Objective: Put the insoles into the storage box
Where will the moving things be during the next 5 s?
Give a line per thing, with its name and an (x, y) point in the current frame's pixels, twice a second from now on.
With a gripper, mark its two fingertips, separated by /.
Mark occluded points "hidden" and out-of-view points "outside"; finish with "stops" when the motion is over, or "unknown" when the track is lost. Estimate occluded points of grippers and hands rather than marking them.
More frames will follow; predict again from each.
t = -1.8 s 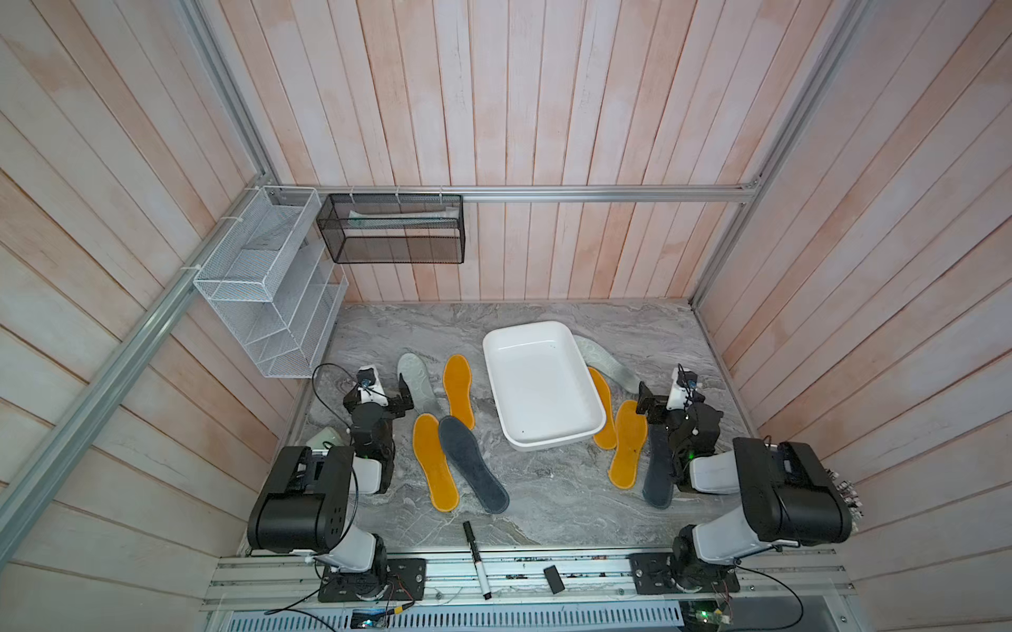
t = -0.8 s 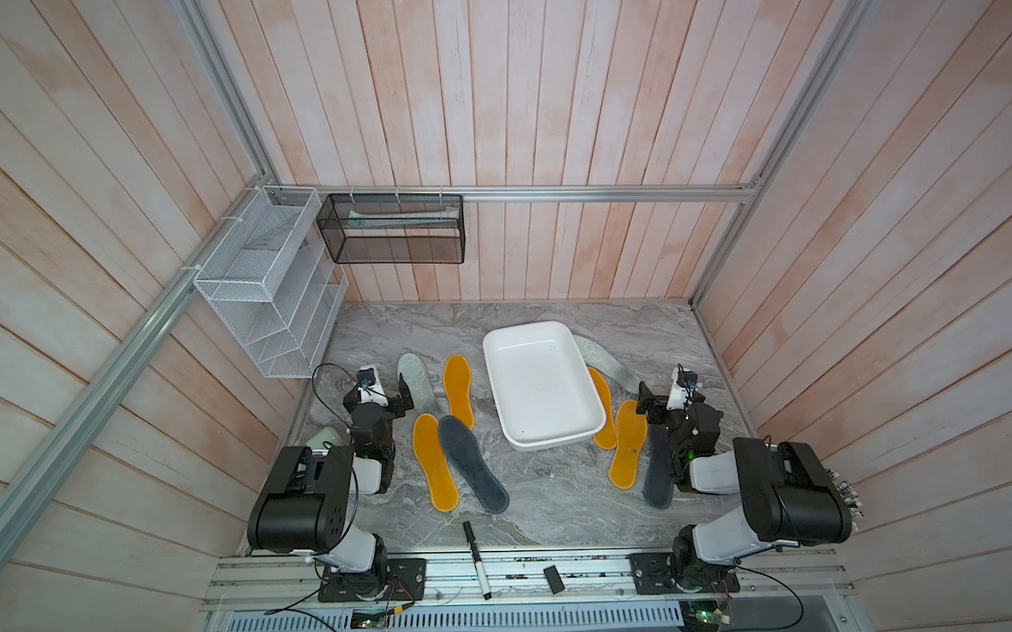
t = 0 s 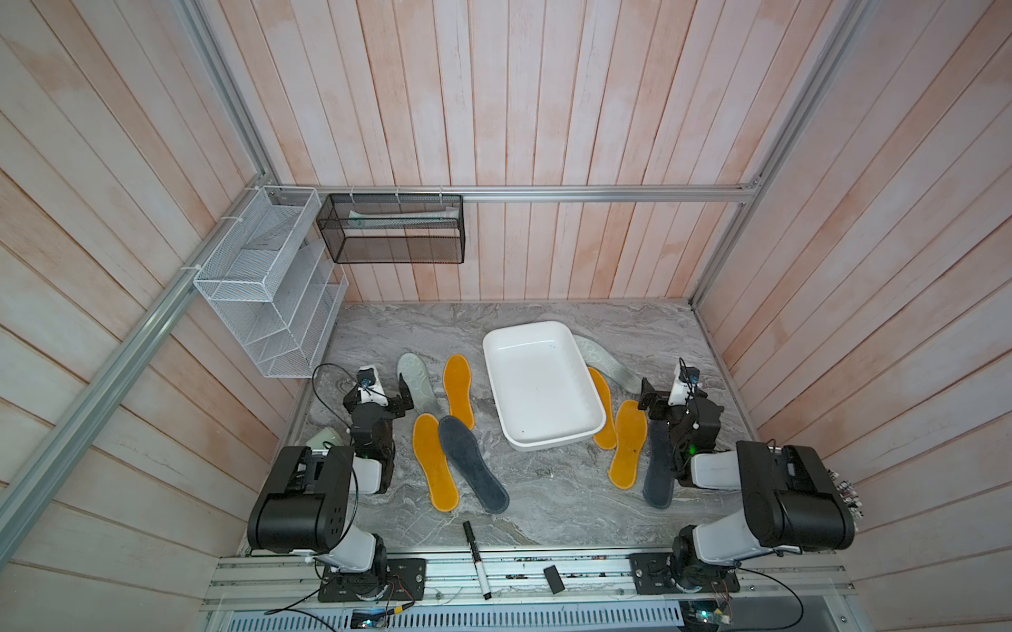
light gray insole: (419, 386) (419, 386) (419, 386) (419, 386) (419, 386) (419, 386) (419, 386) (419, 386) (418, 383) (416, 375) (411, 358)
yellow insole: (435, 461) (435, 461) (435, 461) (435, 461) (435, 461) (435, 461) (435, 461) (435, 461) (435, 460) (434, 454) (430, 442)
robot's left gripper: (361, 383)/(400, 376) (361, 384)/(400, 377) (365, 352)/(404, 343) (384, 356)/(418, 340) (402, 395)/(430, 375) (408, 405)/(435, 384) (412, 410)/(440, 393) (411, 411)/(433, 399) (416, 407)/(427, 401) (416, 397)/(425, 392) (413, 385)/(422, 380)
robot's right gripper: (645, 380)/(682, 383) (648, 348)/(686, 351) (635, 346)/(671, 347) (619, 326)/(655, 324) (602, 334)/(635, 331) (597, 340)/(628, 336) stops

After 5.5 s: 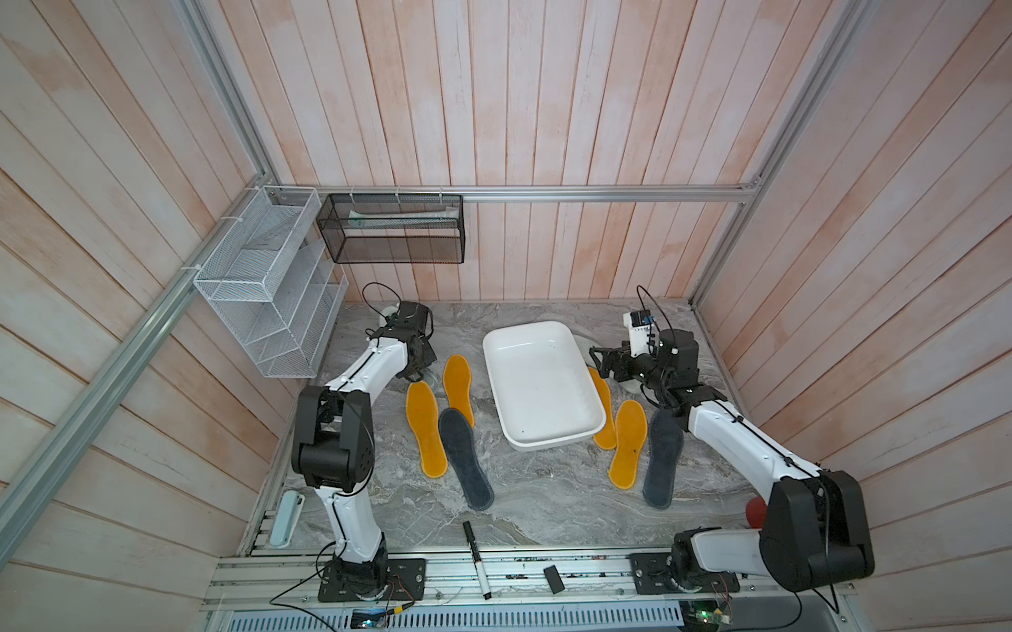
light gray insole: (406, 340) (405, 333) (405, 318) (436, 308) (475, 331) (497, 348) (502, 350) (506, 348) (509, 348) stops
robot's left gripper: (411, 366)/(420, 361) (410, 361)/(420, 356) (411, 336)/(420, 330) (440, 325)/(448, 320) (494, 353)/(503, 348) (504, 368)/(513, 362) (508, 366)/(517, 361) (511, 363)/(520, 358) (512, 363)/(522, 358) (500, 365)/(527, 351) (456, 358)/(487, 334)
robot's right gripper: (592, 350)/(622, 344) (591, 353)/(621, 347) (591, 354)/(622, 348) (579, 351)/(606, 341) (536, 354)/(556, 340) (523, 367)/(541, 350) (524, 381)/(541, 366) (521, 380)/(536, 368) (523, 378)/(528, 374) (527, 374)/(528, 374) (532, 384)/(533, 383)

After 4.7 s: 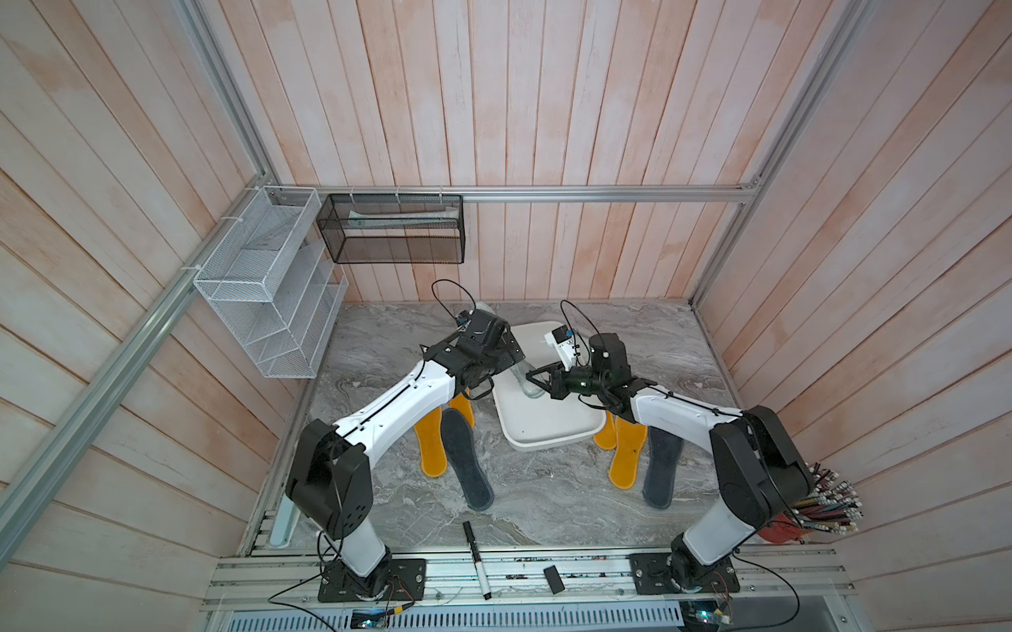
light gray insole: (508, 348) (516, 355) (520, 370) (517, 379) (512, 384) stops
robot's left gripper: (482, 368)/(516, 348) (449, 354)/(480, 329) (448, 348)/(477, 323) (447, 345)/(478, 322) (441, 343)/(471, 320) (442, 343)/(472, 320) (442, 343)/(472, 320) (442, 345)/(472, 321) (442, 345)/(471, 321) (448, 342)/(476, 317) (459, 336)/(486, 312)
robot's right gripper: (528, 376)/(529, 375) (534, 384)/(535, 384) (534, 396)/(535, 396) (528, 402)/(528, 402) (526, 409)/(527, 410) (519, 412)/(523, 414) (521, 413)/(526, 416) (522, 412)/(535, 417) (522, 403)/(545, 408) (592, 325)/(613, 330) (639, 349)/(659, 363)

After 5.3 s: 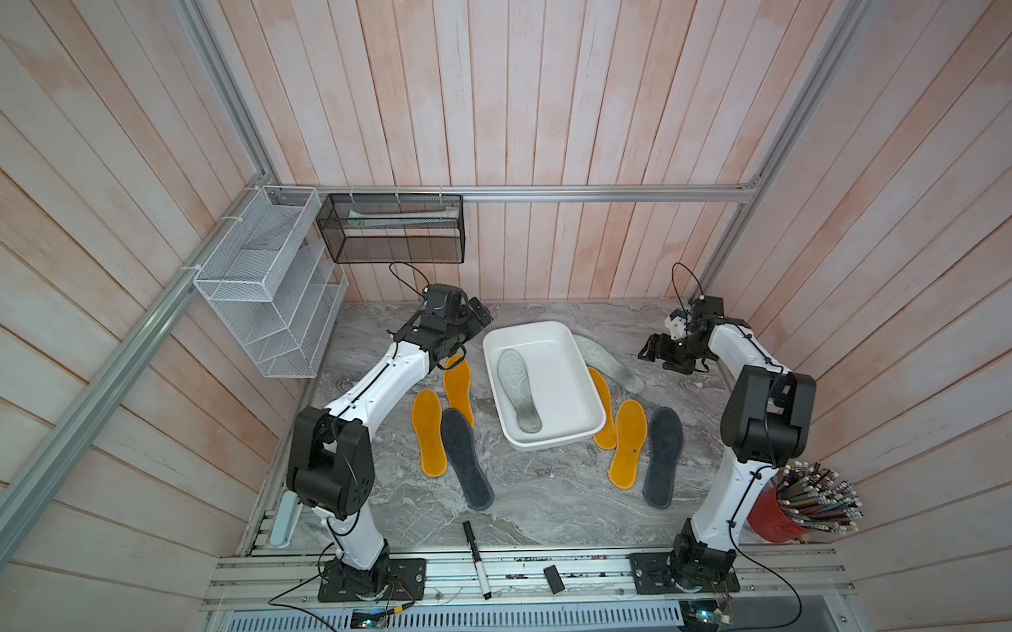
light gray insole: (606, 363) (606, 363) (606, 363) (605, 363) (604, 363) (603, 362) (602, 362) (607, 355) (615, 338) (617, 318) (577, 327)
robot's left gripper: (460, 335)/(488, 311) (461, 335)/(488, 311) (460, 336)/(486, 312) (461, 337)/(488, 314) (462, 338)/(488, 314) (462, 338)/(488, 314) (462, 338)/(488, 314) (462, 338)/(488, 314) (464, 340)/(490, 317) (489, 325)/(516, 307) (507, 322)/(533, 306)
robot's right gripper: (639, 357)/(662, 366) (613, 365)/(636, 365) (618, 368)/(641, 367) (615, 379)/(637, 376) (616, 386)/(633, 384) (620, 387)/(627, 386) (625, 386)/(625, 386) (629, 377)/(629, 377) (632, 369)/(632, 369) (638, 344)/(638, 344) (592, 358)/(592, 358)

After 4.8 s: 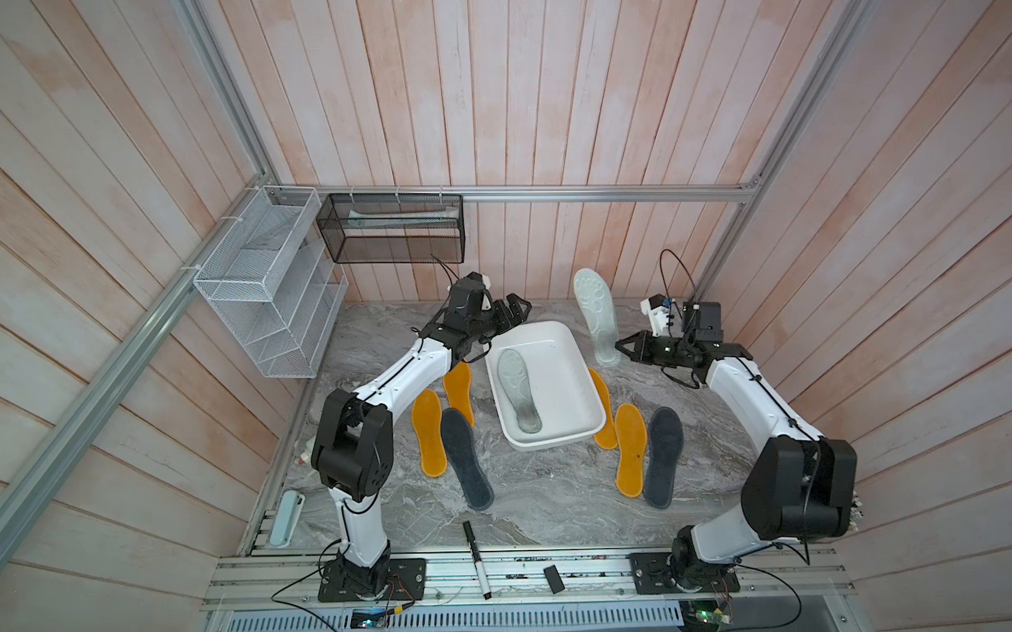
light gray insole: (596, 314) (550, 340) (547, 339) (547, 339) (547, 339) (548, 337) (551, 338) (554, 348) (560, 367) (560, 375) (560, 376)
robot's left gripper: (503, 322)/(530, 306) (518, 325)/(541, 311) (528, 342)/(544, 332) (538, 342)/(549, 335) (542, 344)/(549, 339) (546, 342)/(548, 341) (549, 342)/(549, 341) (551, 352)/(551, 351) (559, 371)/(559, 371) (556, 380)/(556, 380) (557, 380)/(557, 380)
robot's right gripper: (617, 345)/(617, 345) (570, 368)/(570, 368) (569, 367)/(570, 367) (569, 365)/(569, 365) (567, 366)/(568, 366) (567, 366)/(568, 367) (566, 366)/(573, 369) (598, 351)/(608, 356) (611, 363)/(620, 368) stops

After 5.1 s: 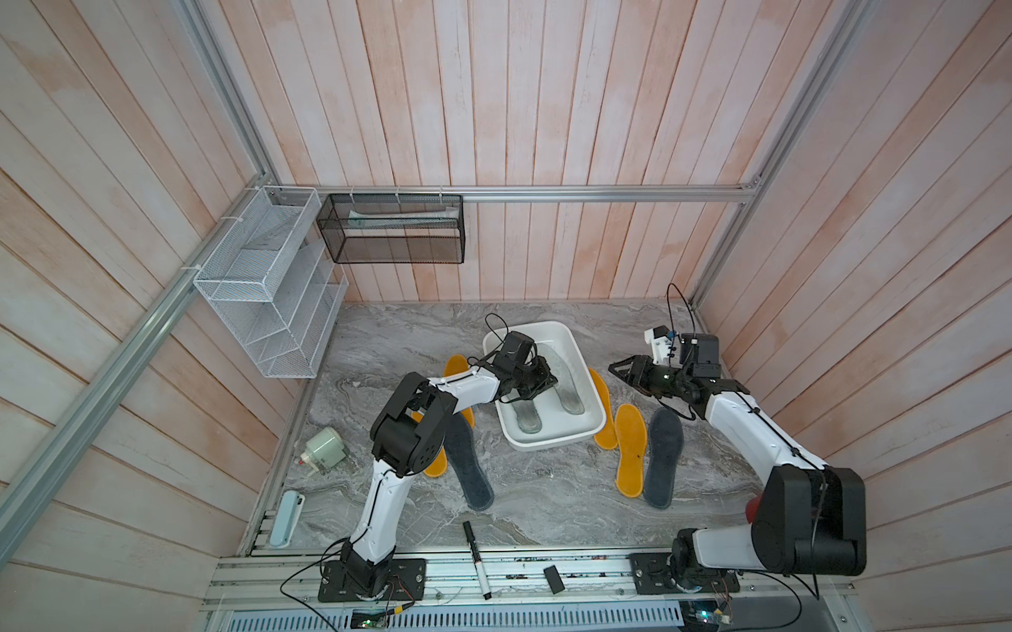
robot's left gripper: (556, 380)/(557, 380) (553, 382)/(554, 382) (553, 383)/(555, 381) (549, 387)/(556, 380) (544, 388)/(556, 377) (543, 375)/(560, 361) (507, 359)/(529, 342) (450, 390)/(469, 366) (443, 391)/(462, 365) (438, 403)/(459, 377) (421, 420)/(447, 396)
robot's right gripper: (610, 368)/(619, 374) (611, 368)/(619, 374) (612, 366)/(620, 372) (613, 366)/(621, 372) (613, 365)/(622, 371) (615, 362)/(624, 369) (622, 354)/(631, 360) (623, 351)/(633, 358) (626, 367)/(639, 374) stops

